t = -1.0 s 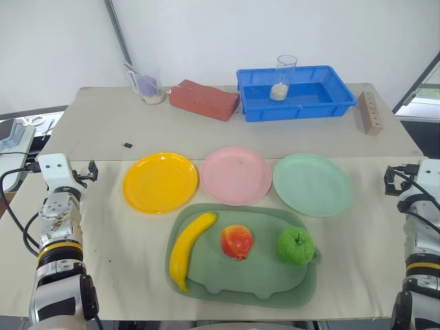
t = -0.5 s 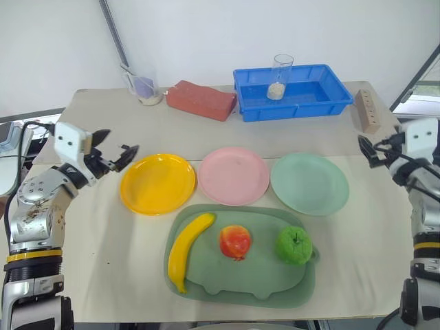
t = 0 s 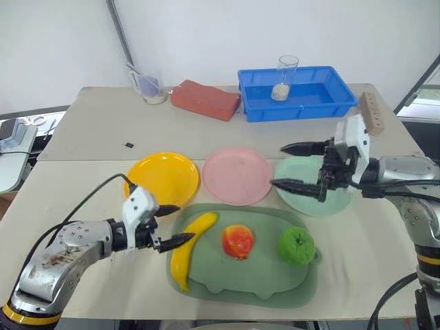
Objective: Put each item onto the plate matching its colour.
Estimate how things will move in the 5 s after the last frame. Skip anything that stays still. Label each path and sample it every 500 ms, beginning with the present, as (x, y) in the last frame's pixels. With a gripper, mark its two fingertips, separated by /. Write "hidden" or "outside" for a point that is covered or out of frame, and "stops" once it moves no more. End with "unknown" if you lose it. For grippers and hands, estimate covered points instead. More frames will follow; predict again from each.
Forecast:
yellow banana: (185, 247) (183, 246) (173, 217) (160, 180) (158, 175) stops
red-yellow pomegranate: (236, 241) (239, 243) (223, 258) (225, 254) (226, 258) (230, 258) (232, 250) (234, 215) (237, 171) (241, 175) (228, 170)
green apple: (296, 246) (296, 246) (295, 255) (296, 256) stops
yellow plate: (160, 183) (160, 183) (162, 180) (161, 175) stops
left gripper: (195, 234)/(180, 208) (201, 239)/(195, 225) (188, 210)/(178, 197) (167, 170)/(149, 157) (178, 168)/(165, 139) (217, 268)/(228, 225) (224, 272)/(242, 237) (234, 229)/(240, 201) (245, 179)/(236, 158) (238, 188)/(232, 159) (221, 237)/(232, 198)
right gripper: (269, 181)/(280, 149) (254, 217)/(255, 178) (251, 212)/(253, 173) (243, 195)/(248, 156) (249, 217)/(250, 179) (274, 254)/(268, 211) (284, 267)/(282, 219) (279, 230)/(287, 190) (274, 182)/(293, 153) (280, 201)/(295, 170) (296, 258)/(298, 220)

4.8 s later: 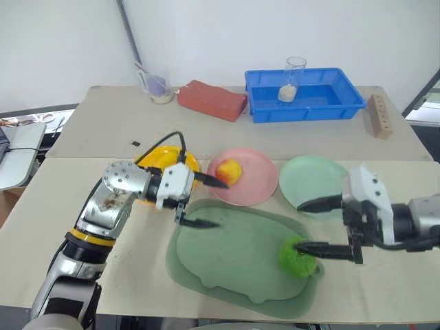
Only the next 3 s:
green apple: (298, 257) (300, 258) (297, 255) (315, 189) (321, 172) stops
left gripper: (220, 225)/(230, 187) (222, 256)/(236, 214) (224, 259)/(237, 217) (241, 209)/(241, 171) (250, 192)/(244, 156) (213, 152)/(194, 130) (131, 144)/(102, 137)
right gripper: (293, 246)/(296, 208) (302, 276)/(302, 237) (295, 268)/(298, 235) (309, 197)/(325, 176) (314, 177)/(335, 164) (339, 155)/(367, 145) (375, 158)/(409, 153)

